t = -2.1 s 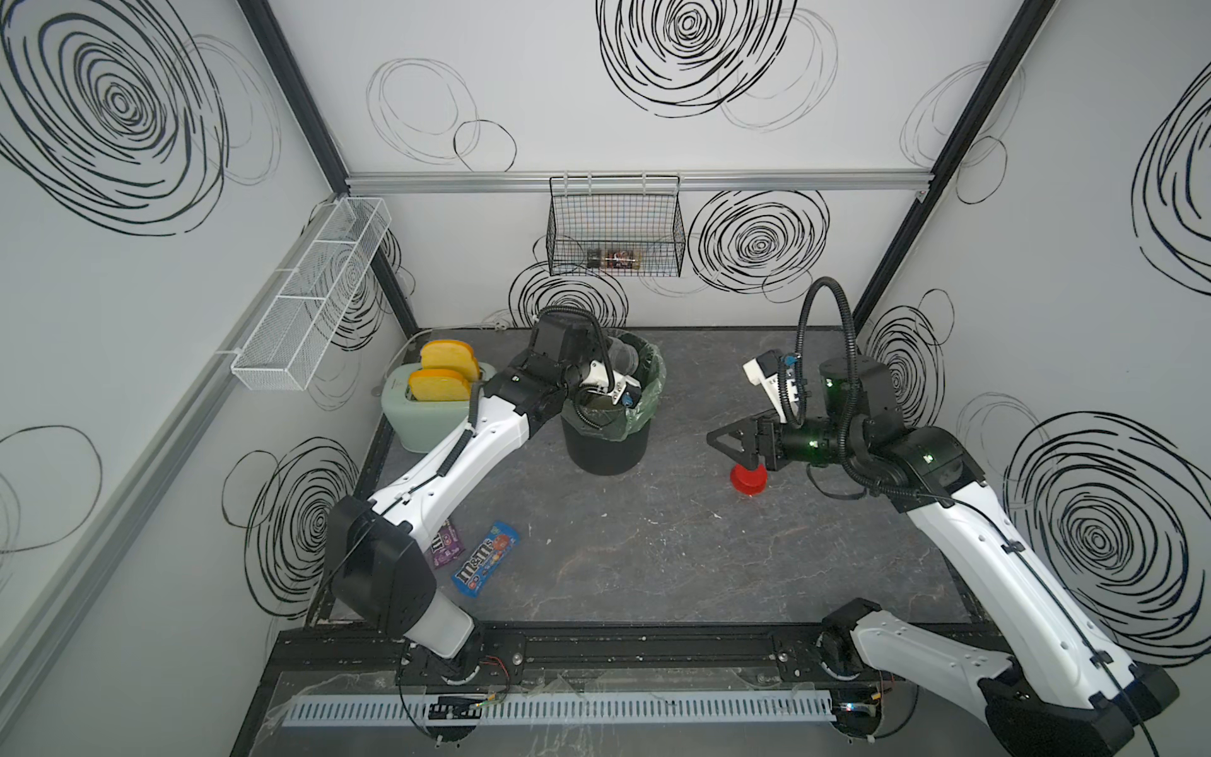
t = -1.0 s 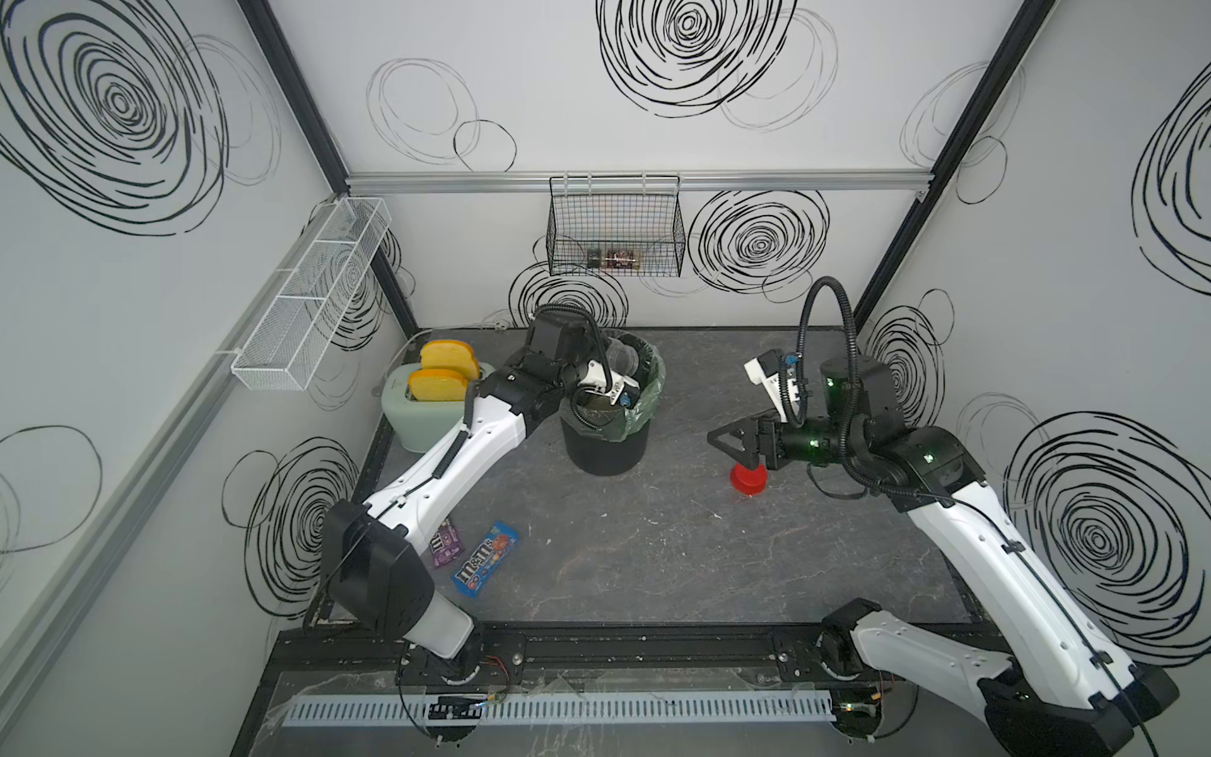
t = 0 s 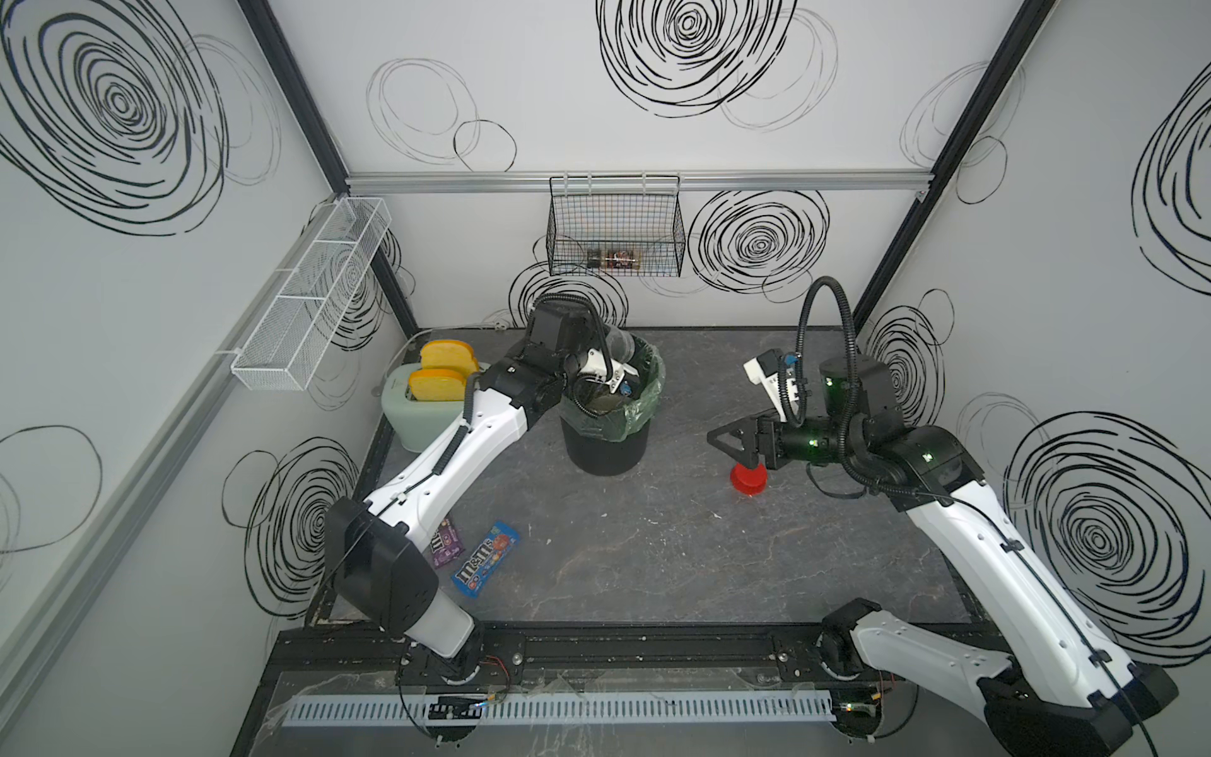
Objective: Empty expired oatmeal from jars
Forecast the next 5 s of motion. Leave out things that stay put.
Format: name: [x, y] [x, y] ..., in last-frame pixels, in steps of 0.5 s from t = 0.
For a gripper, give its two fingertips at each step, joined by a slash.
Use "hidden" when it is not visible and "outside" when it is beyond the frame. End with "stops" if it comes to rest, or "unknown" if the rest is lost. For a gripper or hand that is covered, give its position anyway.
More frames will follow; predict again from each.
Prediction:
clear plastic jar: [617, 356] [619, 360] [615, 357] [606, 356] [603, 349] [597, 334] [584, 314] [598, 342] [605, 353] [611, 359] [620, 363]
robot's left gripper: [599, 319]/[581, 351] [599, 322]/[582, 354] [589, 323]/[573, 355] [596, 321]/[582, 354] [581, 316]/[569, 351] [565, 302]/[568, 341] [547, 302]/[575, 339] [568, 334]/[600, 369] [583, 343]/[614, 381] [595, 352]/[623, 391] [602, 353]/[627, 393]
robot's right gripper: [708, 438]/[728, 430] [708, 438]/[728, 430] [706, 437]/[726, 430] [705, 437]/[725, 429] [705, 437]/[725, 429] [707, 429]/[728, 421] [719, 417]/[742, 412] [715, 332]/[737, 324] [636, 347]/[654, 330] [620, 356]/[634, 342] [624, 358]/[630, 353]

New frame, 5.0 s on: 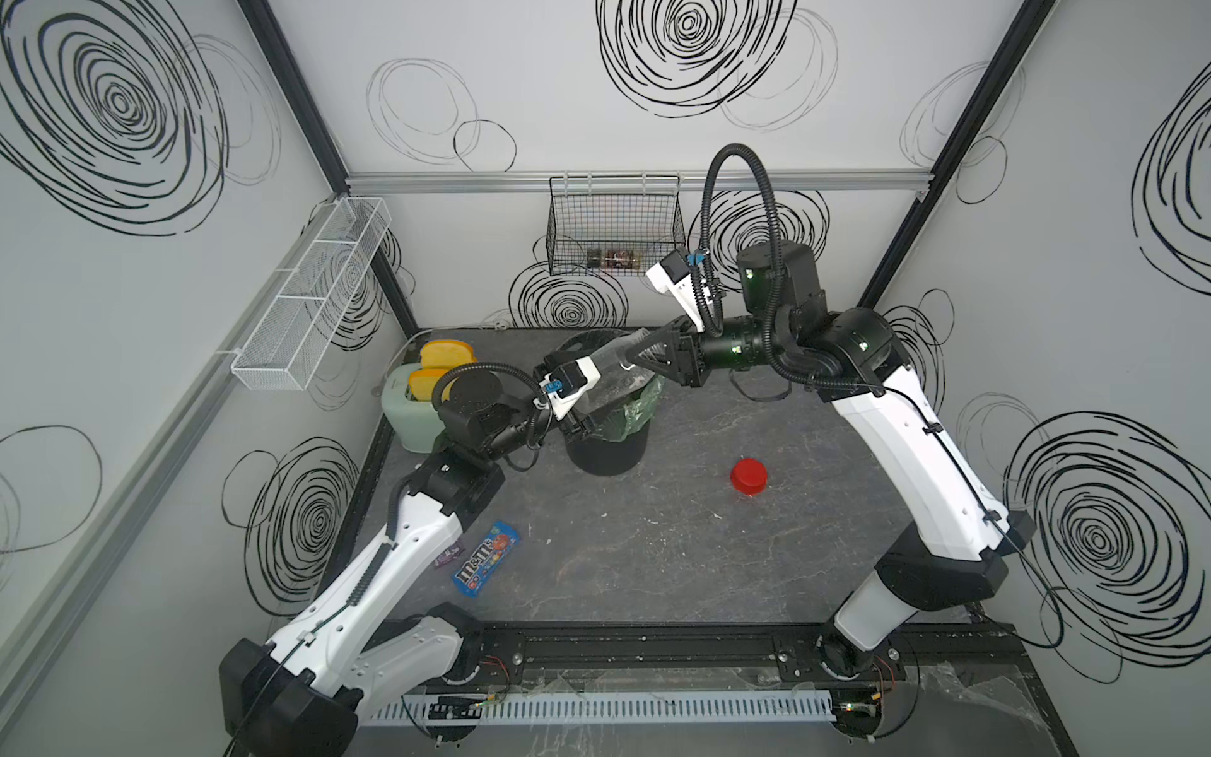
clear plastic jar: [621, 363] [624, 363] [634, 360] [689, 373] [723, 458] [724, 493] [718, 482] [714, 467] stops
robot's left gripper: [603, 352]/[628, 393] [605, 350]/[630, 394] [596, 344]/[628, 398] [583, 361]/[617, 416] [562, 410]/[610, 444] [599, 472]/[645, 505] [596, 473]/[643, 500] [594, 471]/[643, 497] [595, 470]/[644, 496] [615, 475]/[659, 510] [609, 471]/[653, 507]
robot's right gripper: [626, 358]/[631, 353] [632, 357]/[635, 355] [644, 356]/[646, 355] [703, 355]/[705, 354] [729, 449]/[731, 449] [719, 485]/[721, 484] [710, 471]/[712, 470] [701, 453]/[703, 453] [693, 458]/[708, 455] [687, 451]/[712, 446] [686, 425]/[727, 419]

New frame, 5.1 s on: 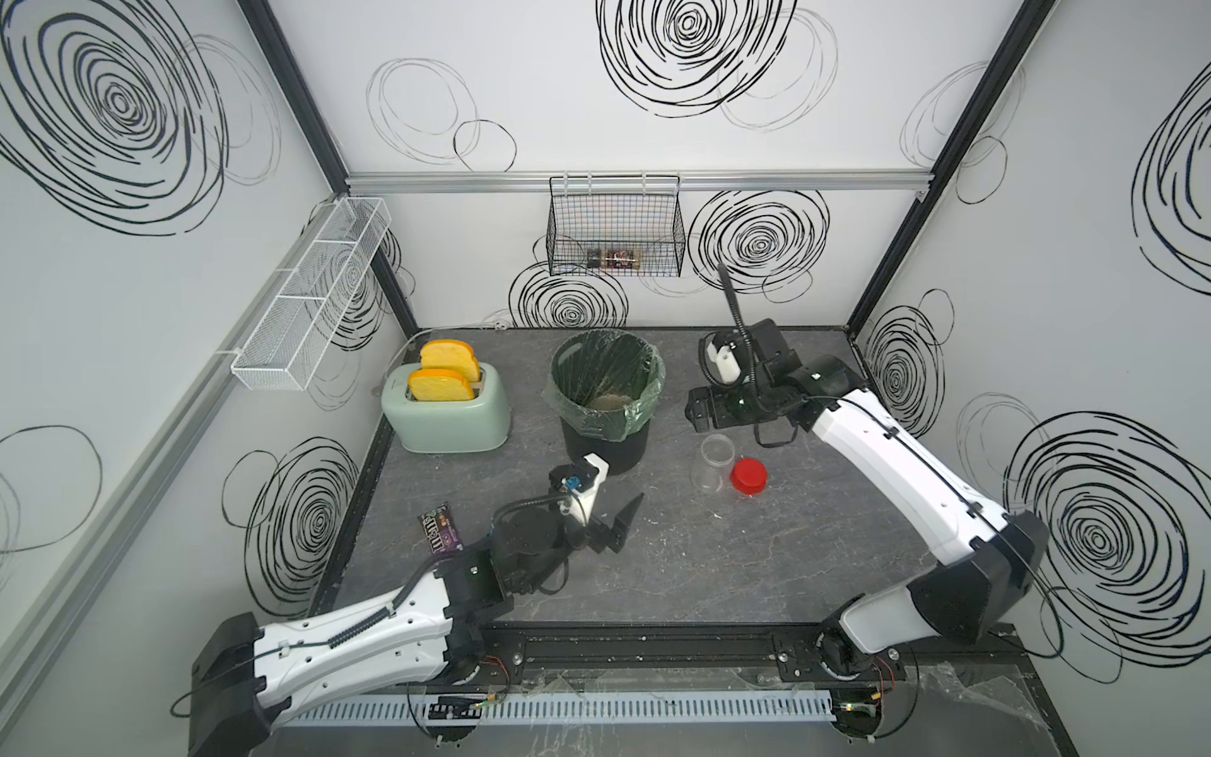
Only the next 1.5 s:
robot's left gripper: [595, 460]/[641, 493] [461, 408]/[511, 402] [476, 429]/[524, 429] [475, 437]/[522, 438]
robot's right gripper: [689, 412]/[736, 405] [775, 407]/[823, 415] [808, 420]/[857, 434] [796, 432]/[845, 444]

